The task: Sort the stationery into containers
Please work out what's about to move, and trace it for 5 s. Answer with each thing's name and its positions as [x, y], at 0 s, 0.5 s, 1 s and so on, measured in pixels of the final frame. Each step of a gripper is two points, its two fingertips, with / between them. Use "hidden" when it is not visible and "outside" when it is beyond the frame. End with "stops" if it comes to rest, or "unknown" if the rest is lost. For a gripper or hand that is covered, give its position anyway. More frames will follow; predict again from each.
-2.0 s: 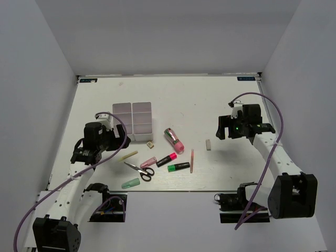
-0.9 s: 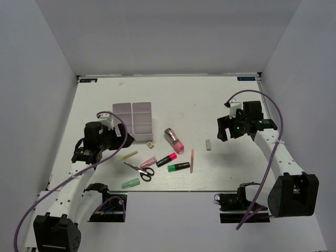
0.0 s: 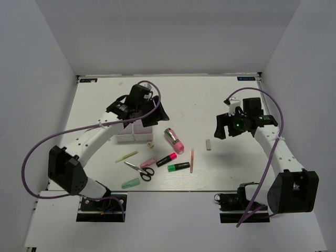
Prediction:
clear tube with pink cap: [174, 141] [174, 141] [174, 141] [174, 141] [174, 141] [174, 141] [174, 141] [176, 140] [180, 132] hidden hidden
robot's left gripper: [158, 123]/[168, 119] [165, 121]/[176, 115] [165, 133]/[176, 127] [166, 136]/[177, 130] [166, 138]/[177, 133] [165, 138]/[176, 134] [167, 141]/[176, 137] [169, 140]/[179, 137] [175, 132]/[185, 131] [158, 101]/[169, 104] [125, 88]/[136, 89]
robot's right gripper: [215, 135]/[228, 131] [215, 136]/[228, 131] [215, 135]/[229, 131] [215, 135]/[229, 131] [215, 135]/[229, 131] [215, 135]/[229, 131] [215, 135]/[229, 131] [216, 135]/[228, 131] [220, 133]/[226, 132] [221, 133]/[221, 133] [220, 134]/[220, 134]

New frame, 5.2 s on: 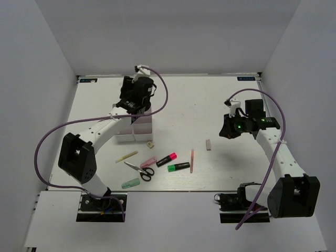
robot's left gripper: [122, 89]/[133, 90] [120, 88]/[130, 90] [113, 95]/[124, 94] [109, 98]/[120, 96] [110, 106]/[120, 104] [110, 107]/[121, 105] [117, 97]/[117, 96] [131, 127]/[131, 127] [123, 144]/[123, 144] [107, 145]/[123, 140] [103, 144]/[120, 139]
robot's right gripper: [220, 134]/[220, 134] [219, 135]/[219, 135] [219, 135]/[219, 135] [219, 136]/[219, 136] [219, 136]/[219, 136] [219, 136]/[219, 136] [214, 138]/[224, 134] [204, 146]/[206, 139] [187, 153]/[184, 147] [179, 155]/[174, 148] [177, 161]/[172, 154]

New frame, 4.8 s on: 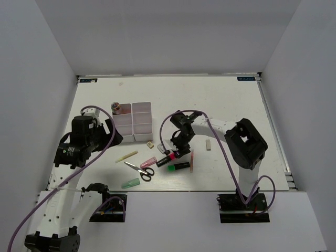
black highlighter with pink cap: [166, 160] [165, 161] [166, 150] hidden hidden hidden hidden hidden [145, 110] stops
robot's left gripper: [106, 142]/[122, 137] [102, 145]/[118, 139] [101, 147]/[117, 142] [100, 148]/[117, 143] [100, 149]/[116, 144] [100, 149]/[116, 144] [100, 149]/[116, 144] [101, 149]/[116, 145] [111, 150]/[124, 146] [122, 151]/[123, 151] [109, 153]/[124, 150]
robot's right gripper: [178, 158]/[173, 151] [174, 159]/[172, 156] [174, 150]/[173, 147] [161, 113]/[160, 108] [154, 107]/[153, 103] [153, 106]/[152, 102] [151, 109]/[149, 103] [146, 105]/[146, 103] [171, 116]/[174, 107] [188, 171]/[186, 161] [179, 171]/[176, 159]

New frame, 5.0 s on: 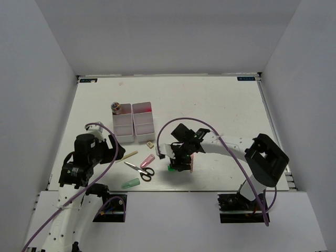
black highlighter with green cap: [178, 167] [178, 165] [176, 161] hidden hidden [139, 97] [137, 99] [139, 100] [138, 103] [138, 105] [137, 108]
robot's left gripper: [109, 153]/[124, 150] [107, 153]/[123, 150] [108, 153]/[120, 150] [106, 153]/[118, 150] [105, 151]/[117, 148] [106, 151]/[117, 148] [106, 151]/[117, 148] [106, 151]/[118, 148] [106, 151]/[118, 148] [106, 151]/[118, 148] [118, 151]/[118, 151]
robot's right gripper: [179, 171]/[176, 159] [175, 172]/[172, 162] [172, 166]/[172, 162] [141, 117]/[142, 112] [135, 98]/[137, 94] [134, 93]/[137, 90] [133, 97]/[135, 94] [134, 98]/[136, 94] [134, 102]/[135, 99] [135, 104]/[137, 96] [144, 100]/[144, 100]

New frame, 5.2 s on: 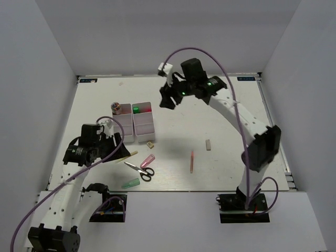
thin yellow pen: [127, 156] [126, 156] [126, 156] [125, 155] [123, 149] [123, 147] stops
robot's left gripper: [119, 157]/[130, 154] [133, 151]/[140, 155] [128, 152]/[133, 156] [126, 157]/[133, 163] [128, 150]/[132, 155] [122, 147]/[126, 151] [110, 143]/[119, 145] [117, 146]/[125, 148] [114, 146]/[122, 150] stops
robot's right gripper: [160, 106]/[164, 98] [190, 152]/[193, 141] [193, 139]/[193, 139] stops

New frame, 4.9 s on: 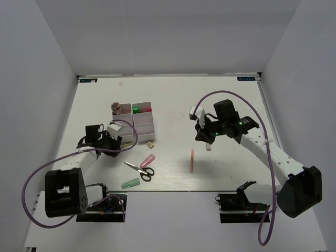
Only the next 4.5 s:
thin yellow pen: [123, 146] [123, 148] [123, 151] [128, 154] [127, 139] [125, 126] [123, 121] [123, 119] [122, 117] hidden
robot's left gripper: [114, 147]/[120, 150] [116, 149]/[119, 151] [118, 155]/[119, 156] [122, 159]/[123, 160] [123, 147]/[124, 148] [117, 130]/[119, 131] [115, 131]/[117, 132] [117, 122]/[119, 123] [113, 119]/[115, 120] [114, 116]/[115, 118]

